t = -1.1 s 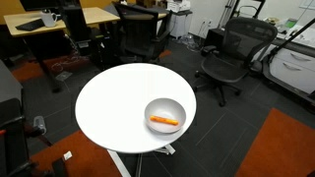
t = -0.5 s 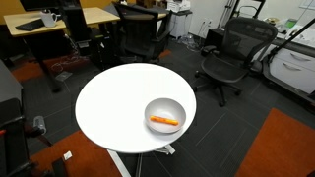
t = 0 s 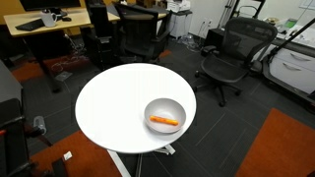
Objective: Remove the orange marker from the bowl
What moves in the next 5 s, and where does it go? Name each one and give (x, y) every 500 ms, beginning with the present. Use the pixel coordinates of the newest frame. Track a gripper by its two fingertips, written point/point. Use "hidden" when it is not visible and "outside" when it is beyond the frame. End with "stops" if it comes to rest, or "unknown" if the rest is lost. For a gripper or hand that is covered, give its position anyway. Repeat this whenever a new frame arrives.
orange marker: (164, 120) (164, 120) (164, 120) (164, 120) (164, 120) (164, 120) (164, 120) (164, 120) (164, 120) (167, 113) (171, 106)
gripper: (108, 49)/(101, 32) (134, 68)/(132, 50) (152, 91)/(154, 73) (161, 103)/(163, 86) (167, 114)/(168, 97) (169, 121)/(170, 105) (168, 125)/(170, 108) (167, 128)/(168, 111) (164, 128)/(166, 114) (165, 125)/(165, 120) (169, 117)/(170, 114)

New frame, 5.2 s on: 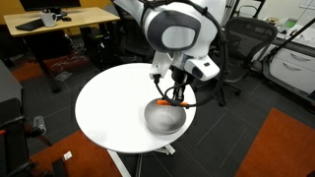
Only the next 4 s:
orange marker: (172, 103) (161, 79) (137, 72) (127, 72) (125, 74) (129, 76) (134, 81) (134, 84) (134, 85)
gripper: (174, 106)/(174, 102) (163, 78)/(162, 76) (139, 73)/(137, 71) (129, 72)/(128, 70) (126, 76)/(125, 74) (130, 72)/(129, 70) (136, 73)/(134, 69) (137, 75)/(132, 66) (136, 76)/(130, 66)

